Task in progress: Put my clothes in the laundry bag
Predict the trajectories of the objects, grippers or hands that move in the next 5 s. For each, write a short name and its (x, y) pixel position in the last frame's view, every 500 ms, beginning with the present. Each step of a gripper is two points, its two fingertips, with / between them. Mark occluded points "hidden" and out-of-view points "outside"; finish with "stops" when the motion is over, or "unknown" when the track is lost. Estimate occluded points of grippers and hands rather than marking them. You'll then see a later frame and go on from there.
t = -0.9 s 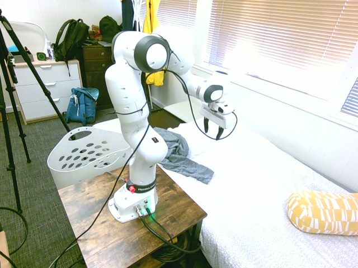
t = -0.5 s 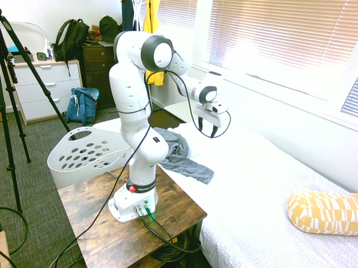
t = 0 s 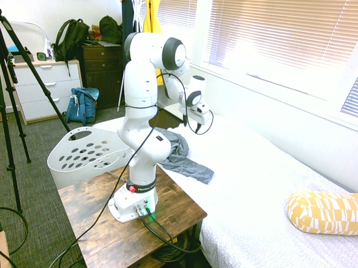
grey shirt: (175, 154) (175, 154) (175, 154) (175, 154) (175, 154) (175, 154) (175, 154) (176, 154) (166, 127) (136, 101) (106, 119)
gripper: (196, 132)/(186, 126) (177, 143)/(167, 136) (168, 158)/(159, 152) (168, 160)/(159, 154) (168, 161)/(160, 156) (166, 160)/(162, 157) (164, 159)/(164, 158) (173, 147)/(172, 146) (167, 109)/(166, 109) (136, 61)/(136, 60) (99, 75)/(98, 75)

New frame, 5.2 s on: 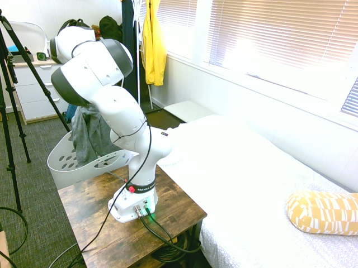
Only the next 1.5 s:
grey shirt: (95, 136) (86, 147) hidden hidden
gripper: (90, 99)/(89, 99) (86, 120)/(85, 120) (111, 116)/(104, 115) (179, 120)/(169, 119)

